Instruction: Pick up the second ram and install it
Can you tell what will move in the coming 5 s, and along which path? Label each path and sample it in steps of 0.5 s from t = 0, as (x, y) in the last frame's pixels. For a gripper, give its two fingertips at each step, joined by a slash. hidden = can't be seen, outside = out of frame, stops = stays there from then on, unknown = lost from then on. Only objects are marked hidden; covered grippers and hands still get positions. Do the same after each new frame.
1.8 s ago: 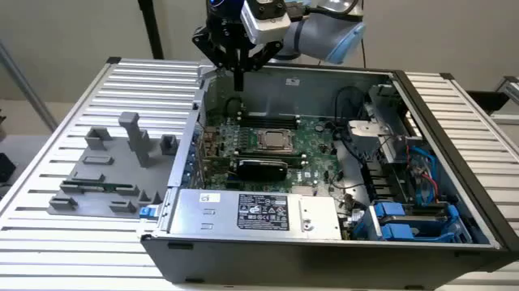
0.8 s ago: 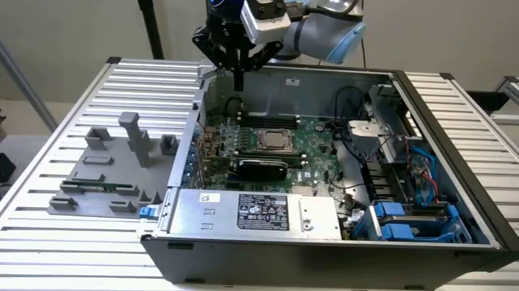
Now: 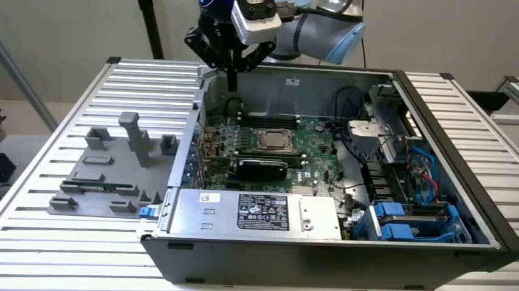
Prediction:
gripper: (245, 78)/(245, 78) (233, 81)/(233, 81) (220, 84)/(220, 84) (207, 87)/(207, 87) (193, 89)/(193, 89) (178, 92)/(178, 92) (162, 94)/(162, 94) (146, 96)/(146, 96) (130, 99)/(130, 99) (117, 101)/(117, 101) (108, 104)/(108, 104)

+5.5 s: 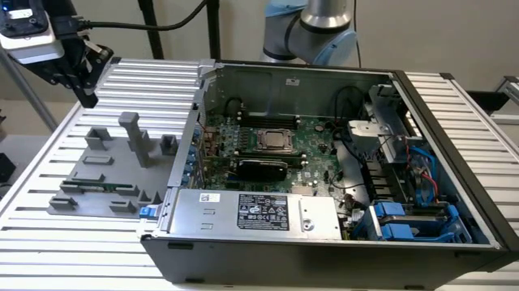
gripper: (101, 106)/(101, 106) (91, 108)/(91, 108) (79, 110)/(79, 110) (72, 112)/(72, 112) (72, 112)/(72, 112) (72, 112)/(72, 112) (72, 113)/(72, 113) (72, 114)/(72, 114) (73, 116)/(73, 116) stops

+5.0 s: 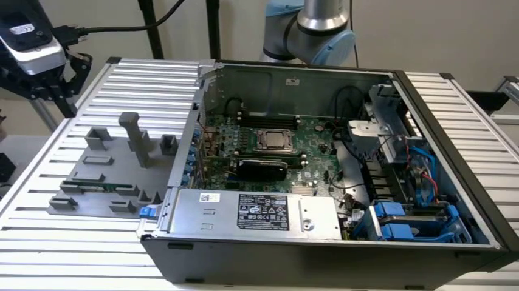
gripper: (73, 119)/(73, 119) (74, 120)/(74, 120) (74, 122)/(74, 122) (74, 123)/(74, 123) (74, 125)/(74, 125) (74, 126)/(74, 126) (74, 127)/(74, 127) (74, 128)/(74, 128) (74, 130)/(74, 130) stops

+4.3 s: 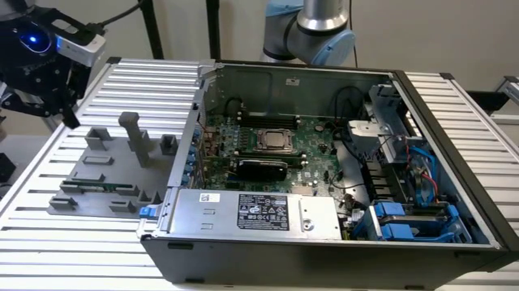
gripper: (74, 131)/(74, 131) (74, 133)/(74, 133) (74, 135)/(74, 135) (75, 136)/(75, 136) (77, 138)/(77, 138) (79, 141)/(79, 141) (81, 145)/(81, 145) (84, 150)/(84, 150) (86, 154)/(86, 154) (92, 134)/(78, 175) (93, 139)/(80, 180)

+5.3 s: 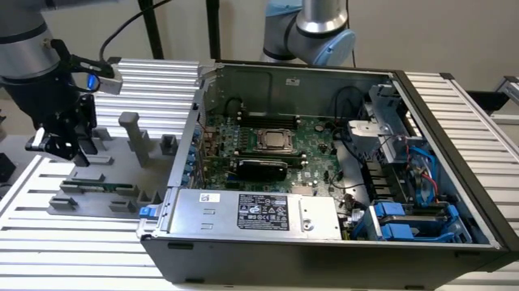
gripper: (94, 142)/(81, 183) (96, 146)/(83, 187) (98, 150)/(85, 192) (99, 155)/(87, 197) (101, 159)/(89, 200) (103, 162)/(92, 203) (105, 165)/(94, 206) stops

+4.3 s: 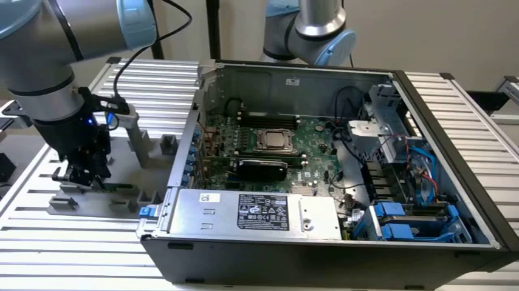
gripper: (107, 167)/(97, 207) (107, 168)/(97, 208) (107, 169)/(98, 209) (107, 170)/(98, 210) (106, 171)/(98, 210) (105, 171)/(98, 211) (105, 171)/(98, 211) (104, 194)/(104, 194) stops

